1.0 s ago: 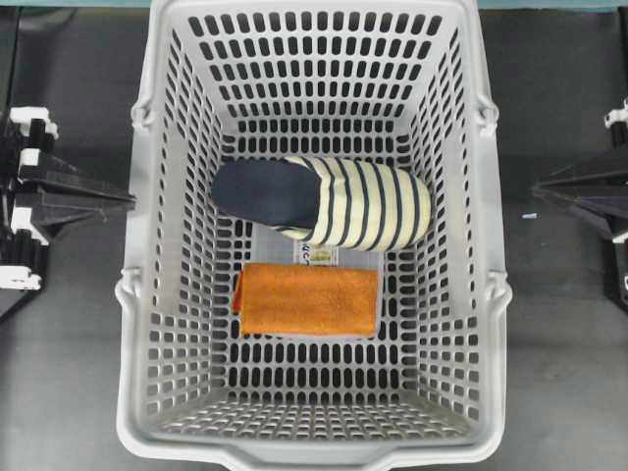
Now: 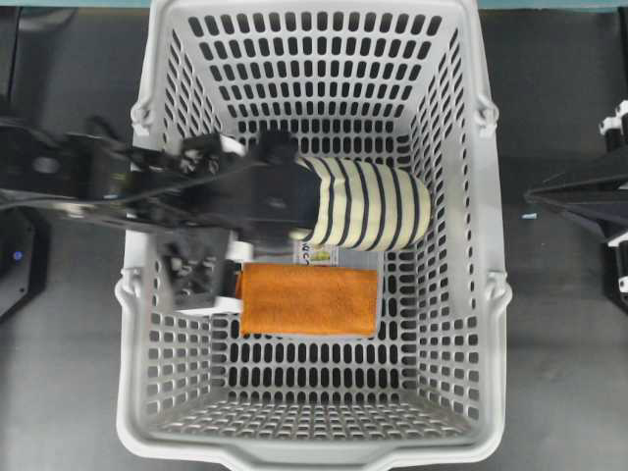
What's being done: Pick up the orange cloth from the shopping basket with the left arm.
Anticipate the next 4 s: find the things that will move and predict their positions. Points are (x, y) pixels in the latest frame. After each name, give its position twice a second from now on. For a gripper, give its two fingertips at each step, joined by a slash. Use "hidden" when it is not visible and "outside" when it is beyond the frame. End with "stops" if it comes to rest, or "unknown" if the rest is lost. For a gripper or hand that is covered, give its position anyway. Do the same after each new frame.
orange cloth: (307, 299) (307, 299) (307, 299) (305, 290) (303, 269) (301, 254) (300, 245) stops
robot's left gripper: (284, 241)/(284, 248) (334, 242)/(330, 314) (333, 258)/(329, 327) (334, 285)/(333, 300) (344, 248)/(343, 268) (340, 233)/(340, 255) stops

